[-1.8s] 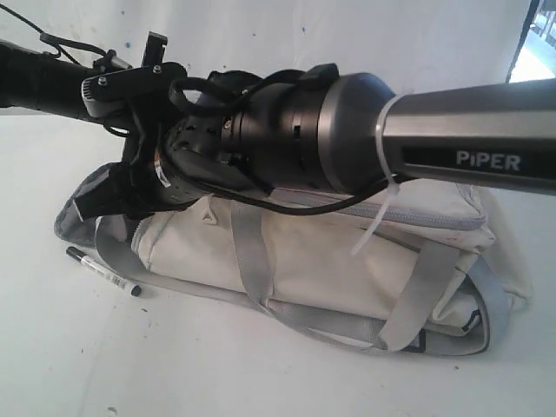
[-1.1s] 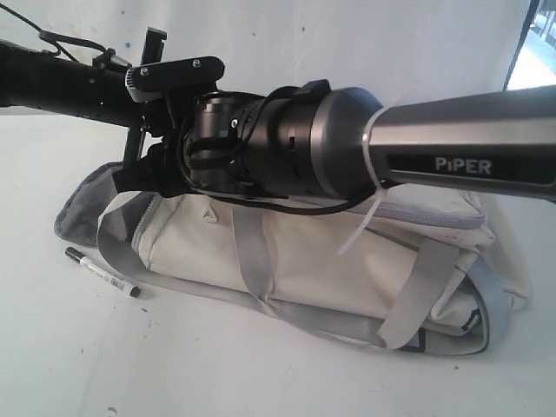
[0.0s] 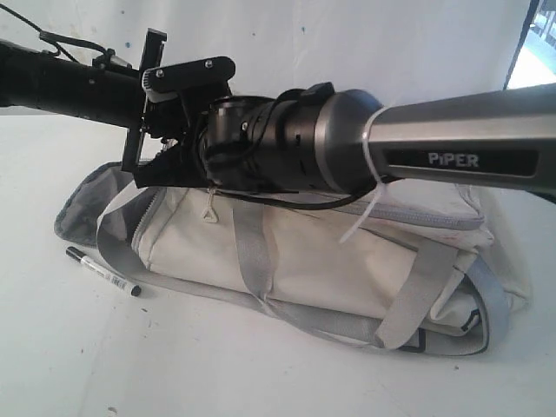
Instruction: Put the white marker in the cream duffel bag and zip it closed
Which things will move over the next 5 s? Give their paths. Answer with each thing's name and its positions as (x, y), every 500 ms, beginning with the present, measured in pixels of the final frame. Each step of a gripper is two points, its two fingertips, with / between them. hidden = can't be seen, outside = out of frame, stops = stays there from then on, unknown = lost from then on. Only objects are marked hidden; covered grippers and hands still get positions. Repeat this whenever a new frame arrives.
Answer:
robot's left gripper: (218, 126)/(218, 123) (219, 124)/(220, 121) (220, 124)/(221, 121) (208, 132)/(208, 129) (208, 132)/(208, 129) (209, 126)/(209, 124) (207, 129)/(208, 127) (204, 137)/(209, 123) (189, 155)/(208, 115) (144, 153)/(174, 129) (69, 165)/(113, 156)
robot's right gripper: (199, 159)/(205, 157) (206, 165)/(214, 163) (242, 214)/(250, 211) (304, 212)/(311, 208) (373, 203)/(381, 200) (503, 234)/(512, 232) (516, 228)/(524, 227) (458, 236)/(503, 233) (456, 226)/(506, 222) (420, 204)/(467, 204) (336, 171)/(377, 168)

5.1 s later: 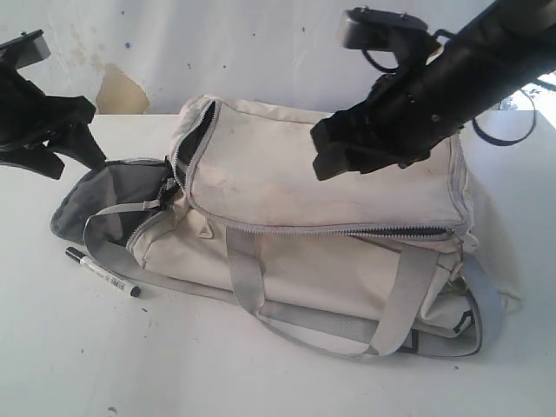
cream duffel bag: (300, 226) (300, 226) (300, 226) (300, 226) (300, 226) (300, 226) (300, 226) (300, 226) (300, 224) (301, 219) (301, 212)
robot's left gripper: (63, 176)/(108, 168) (27, 209)/(77, 207) (22, 211)/(73, 210) (22, 211)/(73, 210) (24, 210)/(75, 209) (25, 210)/(75, 209) (25, 210)/(75, 209) (25, 211)/(75, 209) (21, 245)/(74, 231) (31, 249)/(83, 225) (59, 272)/(102, 238)
robot's right gripper: (315, 174)/(355, 168) (220, 202)/(251, 172) (178, 230)/(200, 192) (172, 234)/(193, 199) (205, 233)/(227, 199) (194, 222)/(220, 179) (213, 213)/(221, 199) (218, 186)/(221, 182) (294, 139)/(298, 138) (348, 110)/(352, 109) (342, 72)/(346, 70)

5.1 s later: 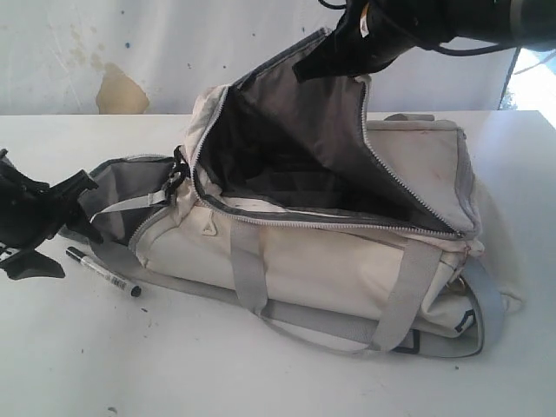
white marker: (103, 272) (103, 272) (103, 272) (103, 272) (101, 272) (95, 260) (144, 184) (211, 153) (258, 148) (283, 159) (296, 175)
robot's left gripper: (62, 275)/(105, 239) (48, 286)/(86, 250) (54, 284)/(86, 250) (61, 271)/(98, 242) (71, 277)/(91, 261) (72, 247)/(83, 239) (137, 150)/(145, 139) (193, 110)/(200, 100) (239, 134)/(247, 125) (269, 129)/(277, 122) (277, 145)/(289, 135)
robot's right gripper: (343, 61)/(347, 59) (350, 42)/(354, 40) (351, 44)/(355, 42) (352, 45)/(356, 43) (353, 47)/(357, 45) (354, 48)/(358, 46) (353, 48)/(358, 46) (353, 49)/(357, 47) (353, 49)/(357, 47) (357, 54)/(361, 52) (359, 57)/(363, 55)

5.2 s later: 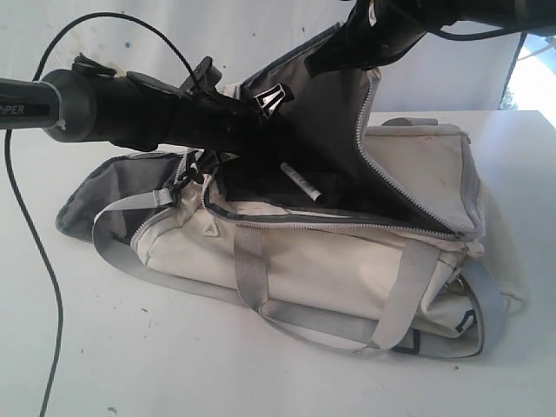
cream duffel bag: (302, 208) (302, 208) (302, 211) (302, 220) (302, 225) stops
robot's left gripper: (270, 153)/(298, 129) (268, 150)/(310, 125) (183, 142)/(213, 143) (56, 150)/(92, 152) (35, 187)/(71, 190) (33, 197)/(69, 201) (34, 195)/(70, 198) (51, 192)/(85, 195) (129, 182)/(162, 189) (287, 188)/(323, 200) (389, 227)/(432, 239)
robot's right gripper: (359, 57)/(363, 55) (360, 57)/(364, 55) (361, 60)/(365, 59) (305, 96)/(309, 95) (250, 130)/(254, 129) (214, 191)/(239, 181) (204, 196)/(245, 181) (224, 168)/(272, 160) (340, 164)/(373, 164) (439, 178)/(474, 184) (491, 200)/(527, 213)

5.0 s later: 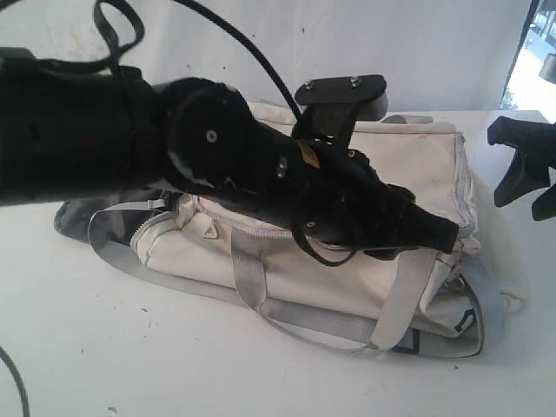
robot's left gripper: (389, 227)/(432, 239) (396, 256)/(438, 266) (396, 256)/(438, 266) (401, 225)/(445, 230) (407, 211)/(468, 212) (415, 193)/(468, 182) (425, 220)/(473, 218) (418, 222)/(464, 229) (418, 201)/(463, 209) (433, 219)/(436, 220) (417, 239)/(420, 239)
robot's right gripper: (491, 200)/(527, 213) (469, 194)/(500, 214) (454, 226)/(461, 232) (434, 156)/(436, 160) (429, 158)/(432, 162) (426, 159)/(429, 163) (425, 160)/(428, 164) (422, 161)/(425, 165) (419, 161)/(422, 165) (416, 163)/(418, 167) (420, 167)/(423, 171)

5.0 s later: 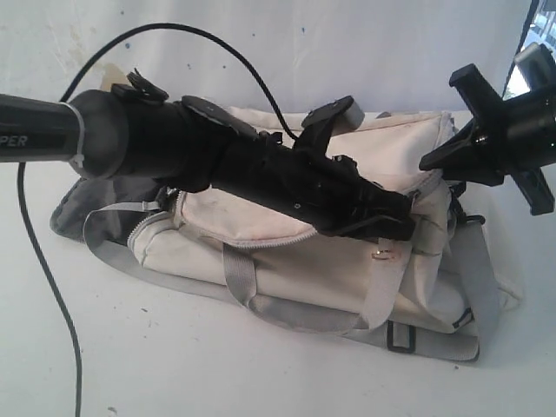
cream duffel bag: (297, 225) (297, 226) (294, 227) (290, 227) (287, 228) (285, 229) (283, 230) stops
robot's left gripper: (418, 236)/(421, 237) (347, 266)/(349, 268) (220, 221)/(222, 223) (148, 210)/(151, 211) (123, 180)/(125, 181) (131, 167)/(134, 169) (137, 161)/(139, 163) (122, 162)/(124, 163) (127, 164)/(129, 164) (131, 154)/(134, 153) (132, 148)/(136, 147)
robot's right gripper: (419, 167)/(422, 171) (422, 169)/(425, 173) (423, 176)/(426, 179) (434, 179)/(438, 182) (456, 185)/(460, 189) (432, 176)/(468, 188) (370, 150)/(413, 150) (256, 155)/(293, 134) (193, 188)/(229, 158) (174, 205)/(209, 172) (161, 214)/(191, 175)

